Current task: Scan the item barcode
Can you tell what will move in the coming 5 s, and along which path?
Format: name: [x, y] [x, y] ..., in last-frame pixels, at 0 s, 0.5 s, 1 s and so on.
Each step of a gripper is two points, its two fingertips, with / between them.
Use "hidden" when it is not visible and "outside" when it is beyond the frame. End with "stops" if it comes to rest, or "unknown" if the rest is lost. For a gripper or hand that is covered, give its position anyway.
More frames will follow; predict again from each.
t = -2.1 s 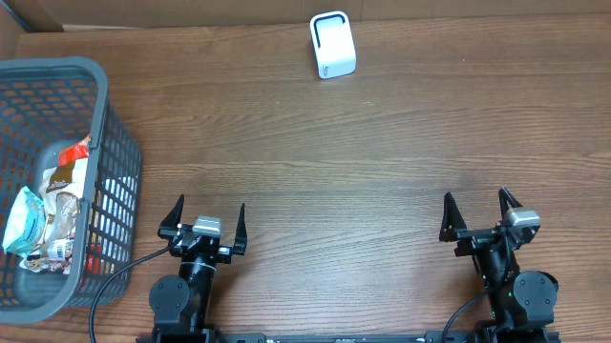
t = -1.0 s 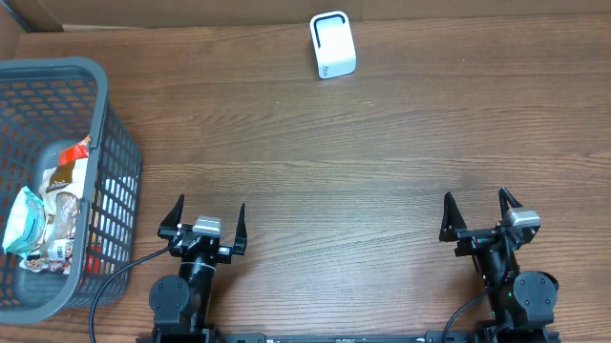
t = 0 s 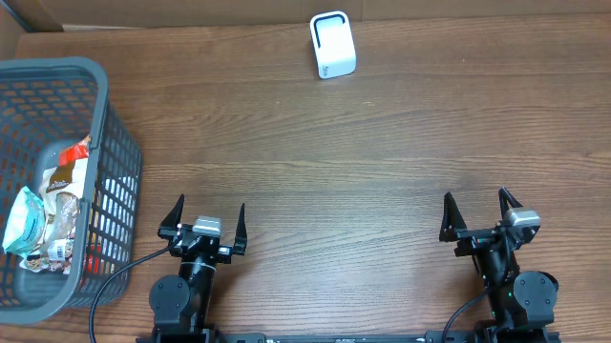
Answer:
robot's left gripper: [184, 198]/[236, 206] [184, 198]/[236, 206] [184, 199]/[236, 205] [180, 200]/[233, 205] [170, 182]/[228, 190] [158, 145]/[222, 156] [148, 118]/[215, 126] [27, 190]/[88, 147] [7, 235]/[40, 179] [15, 223]/[49, 176] [34, 232]/[79, 199]

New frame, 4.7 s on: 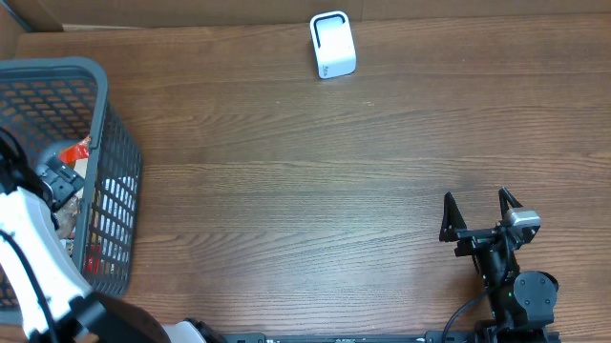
beige and brown snack pouch: [59, 215] [59, 215] [60, 214] [61, 208] [58, 187] [42, 146] [30, 105] [212, 93] hidden [291, 175] [291, 175]
robot's left gripper: [25, 227]/[65, 187] [36, 237]/[81, 207] [33, 240]/[80, 214] [40, 234]/[75, 218] [60, 217]/[63, 216] [38, 175]/[42, 173] [43, 140]/[47, 138] [201, 134]/[205, 134] [274, 153]/[277, 154] [292, 178]/[314, 177] [292, 118]/[326, 115]

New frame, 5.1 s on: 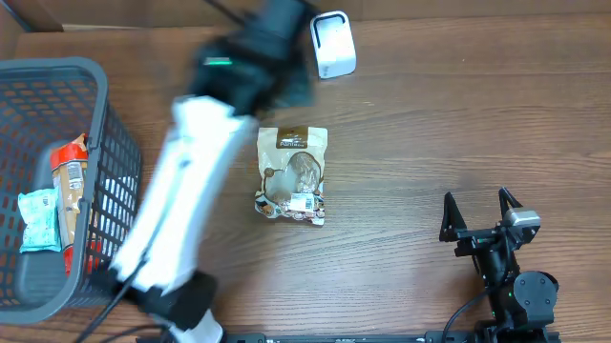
orange-ended spaghetti pack: [76, 206] [76, 206] [76, 206] [76, 205] [75, 203] hidden [50, 173] [38, 157] [60, 146] [142, 159] [224, 172]
teal wipes packet: [40, 221] [40, 221] [40, 221] [40, 221] hidden [48, 227] [52, 230] stops
robot's left gripper: [252, 89]/[290, 80] [17, 161]/[46, 128] [12, 176]/[37, 145] [37, 182]/[69, 164] [57, 199]/[89, 185] [72, 206]/[83, 202] [70, 209]/[71, 209] [5, 136]/[5, 135] [70, 93]/[70, 93] [213, 135]/[214, 135] [225, 157]/[233, 156]

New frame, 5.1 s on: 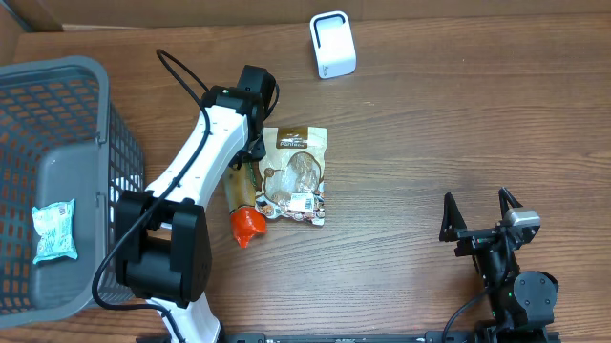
teal wipes packet: [54, 232] [54, 232] [54, 232] [54, 232] [54, 232] hidden hidden [57, 210] [32, 161] [128, 117] [298, 143]
robot's left gripper: [216, 159]/[239, 155] [178, 96]/[217, 86] [9, 192]/[41, 153] [25, 201]/[63, 174] [31, 217]/[73, 199] [45, 236]/[79, 223] [45, 236]/[63, 229] [61, 230]/[61, 230] [21, 150]/[21, 150] [126, 104]/[126, 104] [320, 129]/[320, 129]

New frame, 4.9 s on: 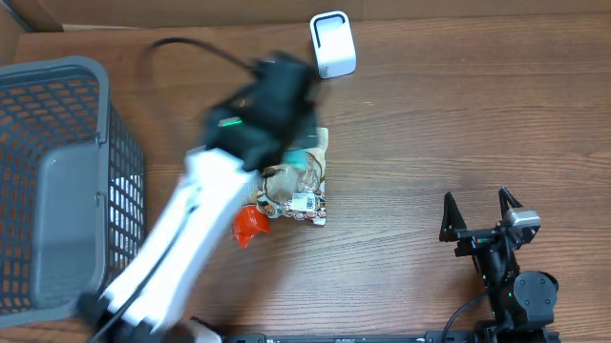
teal wipes packet: [288, 135] [338, 173] [348, 180] stops
white tube with gold cap: [123, 219] [123, 219] [123, 219] [123, 219] [123, 219] [123, 219] [123, 219] [123, 219] [116, 221] [188, 180] [260, 139]
robot's left gripper: [291, 124]/[292, 124] [342, 168]/[354, 167] [306, 121]/[339, 118] [93, 100]/[136, 69] [26, 213]/[34, 172] [84, 233]/[90, 199] [95, 227]/[118, 198] [109, 238]/[129, 215] [118, 223]/[119, 222] [42, 145]/[43, 145] [158, 90]/[159, 90]

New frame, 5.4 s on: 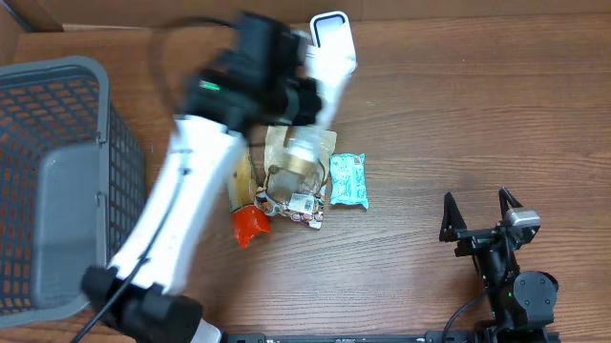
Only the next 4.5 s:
white tube with gold cap: [317, 107] [341, 131] [366, 156] [390, 181] stops
robot's left gripper: [324, 107]/[324, 107] [391, 162]/[391, 162] [379, 177]/[412, 168] [293, 172]/[341, 166] [154, 202]/[209, 179] [119, 211]/[170, 181] [120, 207]/[169, 183] [161, 162]/[210, 160] [152, 173]/[213, 177] [147, 213]/[209, 213]

